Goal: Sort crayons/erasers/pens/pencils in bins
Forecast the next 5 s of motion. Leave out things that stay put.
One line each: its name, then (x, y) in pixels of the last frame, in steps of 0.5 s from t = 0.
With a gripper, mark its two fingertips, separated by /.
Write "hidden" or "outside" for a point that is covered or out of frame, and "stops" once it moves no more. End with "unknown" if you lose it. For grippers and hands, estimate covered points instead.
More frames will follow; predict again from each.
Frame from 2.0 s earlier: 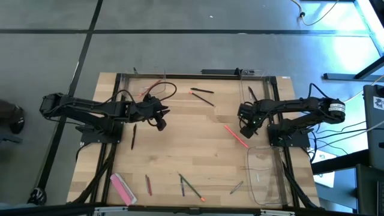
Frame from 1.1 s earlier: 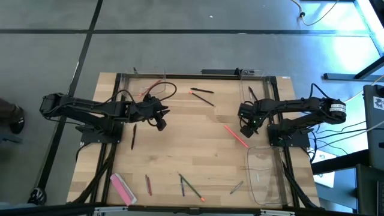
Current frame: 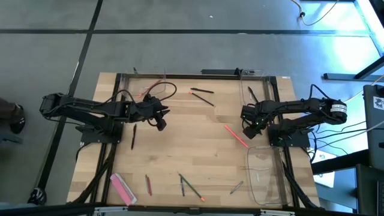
black pen: (253, 126) (252, 126) (249, 124) (241, 116) (234, 108) (237, 95) (244, 85) (248, 92) (247, 97) stops
robot's left gripper: (168, 108)/(170, 110) (168, 108)/(170, 110) (168, 108)/(170, 110) (168, 108)/(170, 110) (168, 108)/(170, 110) (168, 108)/(170, 110) (173, 101)/(174, 104) (175, 94)/(176, 97) (176, 94)/(177, 98) (163, 102)/(164, 104) (151, 112)/(153, 113)
robot's right gripper: (257, 133)/(259, 131) (257, 131)/(258, 131) (250, 130)/(251, 129) (237, 119)/(238, 118) (237, 116)/(238, 115) (242, 104)/(243, 103) (247, 89)/(248, 88) (250, 98)/(252, 98) (249, 100)/(252, 99) (246, 93)/(249, 92) (231, 99)/(233, 95)

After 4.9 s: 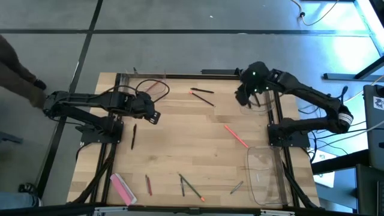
bright pink pen: (236, 136) (236, 136) (236, 136) (236, 136) (236, 136) (239, 127) (238, 124) (236, 127) (228, 124) (213, 114) (200, 104)
robot's left gripper: (150, 112)/(153, 113) (153, 111)/(155, 113) (153, 111)/(155, 113) (153, 111)/(156, 113) (153, 111)/(156, 113) (153, 111)/(156, 113) (153, 111)/(156, 113) (153, 111)/(156, 113) (153, 111)/(156, 113) (153, 109)/(156, 112) (166, 108)/(167, 111)
robot's right gripper: (235, 93)/(237, 90) (230, 121)/(231, 117) (226, 129)/(227, 126) (224, 129)/(226, 126) (224, 127)/(226, 123) (226, 128)/(227, 124) (226, 127)/(227, 124) (226, 126)/(226, 125) (213, 121)/(213, 120) (196, 107)/(197, 106) (186, 95)/(187, 93)

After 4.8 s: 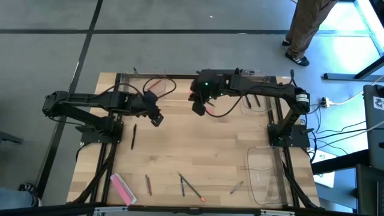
bright pink pen: (203, 107) (195, 101) (187, 95) (181, 91) (180, 90) (180, 90) (178, 88) (165, 85) (146, 86) stops
robot's left gripper: (158, 108)/(161, 110) (171, 105)/(172, 108) (176, 97)/(177, 100) (176, 91)/(178, 94) (179, 87)/(180, 90) (179, 88)/(180, 88) (180, 89)/(180, 89) (166, 81)/(166, 81) (150, 78)/(150, 78) (148, 83)/(148, 83) (148, 87)/(148, 88)
robot's right gripper: (189, 99)/(189, 98) (184, 91)/(185, 90) (174, 86)/(175, 84) (173, 84)/(173, 83) (172, 83)/(172, 82) (172, 83)/(172, 81) (172, 85)/(173, 81) (189, 84)/(190, 77) (204, 95)/(205, 89) stops

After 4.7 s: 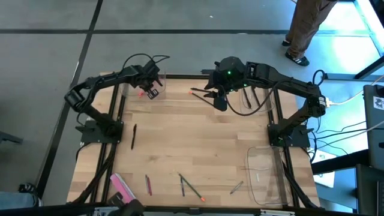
black pen: (134, 137) (134, 137) (134, 137) (134, 137) (134, 137) (134, 137) (134, 137) (133, 137) (133, 137) (135, 136) (145, 132)
robot's left gripper: (149, 86)/(149, 86) (148, 86)/(149, 88) (146, 86)/(148, 87) (136, 110)/(139, 111) (136, 121)/(139, 122) (134, 126)/(137, 126) (134, 128)/(137, 128) (132, 129)/(135, 129) (133, 129)/(134, 129) (135, 129)/(136, 129) (146, 125)/(147, 125)

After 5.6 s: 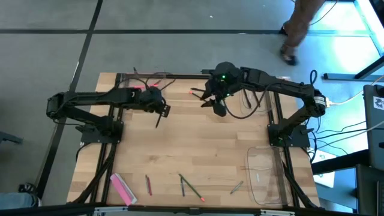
black pen: (161, 115) (172, 103) (173, 102) (174, 100) (176, 99) (176, 99) (199, 93) (221, 86) (243, 80) (251, 88) (251, 92)
robot's left gripper: (164, 106)/(165, 107) (174, 96)/(175, 96) (178, 92)/(178, 92) (178, 92)/(178, 92) (178, 92)/(178, 93) (178, 92)/(178, 93) (174, 90)/(177, 92) (168, 87)/(170, 90) (171, 89)/(173, 93) stops
robot's right gripper: (201, 107)/(200, 101) (190, 106)/(190, 100) (182, 108)/(182, 103) (170, 104)/(171, 99) (169, 103)/(169, 101) (169, 102)/(169, 101) (173, 96)/(173, 94) (204, 81)/(204, 79) (245, 80)/(247, 80) (252, 90)/(253, 89) (250, 94)/(252, 94)

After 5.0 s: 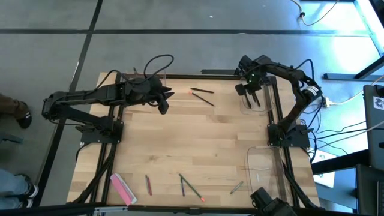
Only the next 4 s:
robot's left gripper: (172, 90)/(174, 93) (171, 90)/(174, 93) (164, 97)/(166, 100) (163, 107)/(165, 110) (168, 119)/(169, 123) (169, 122)/(169, 126) stops
robot's right gripper: (250, 94)/(252, 94) (249, 95)/(252, 94) (244, 88)/(247, 86) (240, 118)/(239, 113) (239, 155)/(238, 150) (237, 183)/(235, 178) (236, 191)/(234, 186) (235, 188)/(233, 184) (232, 185)/(231, 182)

